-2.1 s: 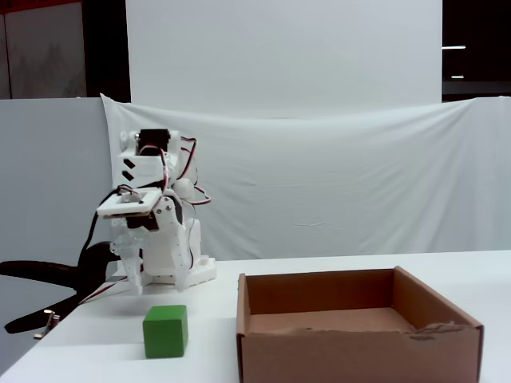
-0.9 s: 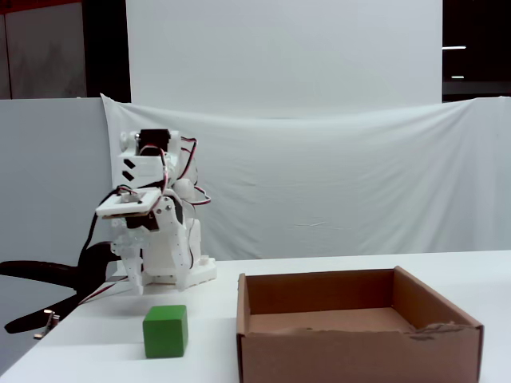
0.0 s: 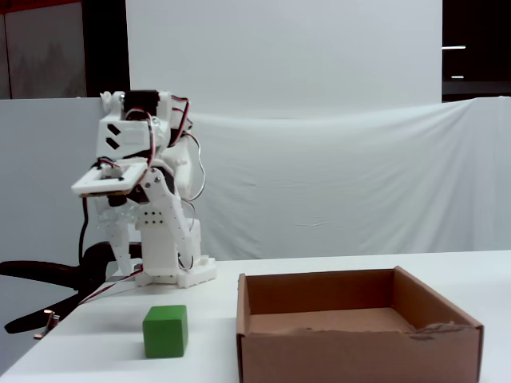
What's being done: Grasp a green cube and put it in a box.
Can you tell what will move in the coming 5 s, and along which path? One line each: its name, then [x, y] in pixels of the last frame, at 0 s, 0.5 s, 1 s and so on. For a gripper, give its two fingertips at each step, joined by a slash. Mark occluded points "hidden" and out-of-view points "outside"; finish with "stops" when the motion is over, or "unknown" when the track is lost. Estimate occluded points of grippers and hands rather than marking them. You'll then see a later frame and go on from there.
green cube: [165, 331] [165, 331] [165, 331] [165, 331] [164, 327] [159, 307] [193, 276] [276, 261] [296, 273] [299, 293] [302, 313]
white robot gripper: [128, 277]/[188, 267] [113, 304]/[186, 293] [138, 324]/[209, 312] [143, 332]/[203, 325] [143, 329]/[190, 325] [136, 309]/[184, 307] [169, 280]/[220, 274] [254, 267]/[299, 255] [275, 276]/[324, 261] [279, 291]/[335, 274] [283, 305]/[345, 286]

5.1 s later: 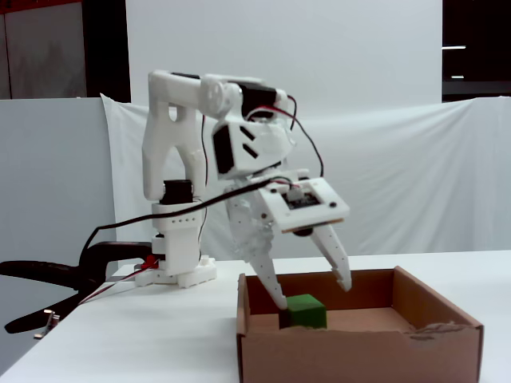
white robot gripper: [283, 308]/[347, 289] [212, 251]/[275, 241] [149, 252]/[190, 248] [132, 274]/[157, 271] [128, 294]/[151, 293] [122, 296]/[149, 296] [123, 295]/[154, 294] [126, 295]/[161, 293] stops

